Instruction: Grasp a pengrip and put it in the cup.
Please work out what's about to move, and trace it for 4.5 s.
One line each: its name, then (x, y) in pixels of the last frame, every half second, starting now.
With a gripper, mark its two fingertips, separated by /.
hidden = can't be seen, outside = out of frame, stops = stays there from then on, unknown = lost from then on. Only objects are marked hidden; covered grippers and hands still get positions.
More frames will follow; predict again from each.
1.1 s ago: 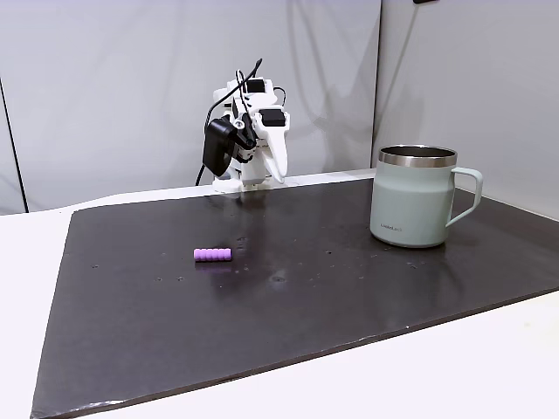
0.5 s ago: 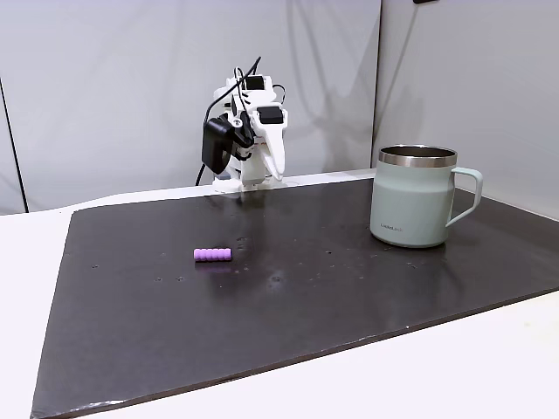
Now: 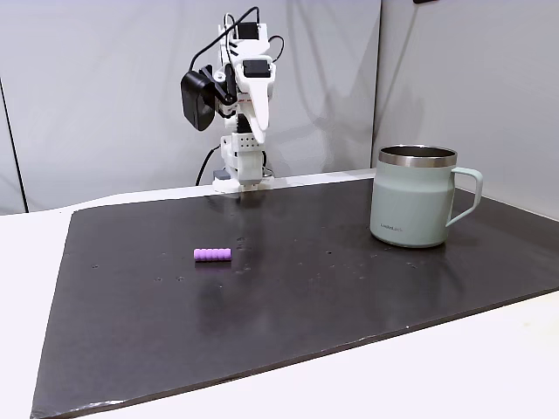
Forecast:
purple pen grip: (212, 255) (212, 255) (212, 255) (212, 255) (212, 255) (226, 213) (244, 160) (283, 108) (404, 68) (425, 112)
white robot gripper: (264, 130)/(261, 142) (242, 161)/(243, 166) (220, 191)/(225, 189) (211, 228)/(218, 218) (206, 265)/(213, 249) (220, 222)/(226, 212) (239, 165)/(243, 163) (281, 110)/(281, 115) (408, 66)/(394, 75) (430, 111)/(417, 117)

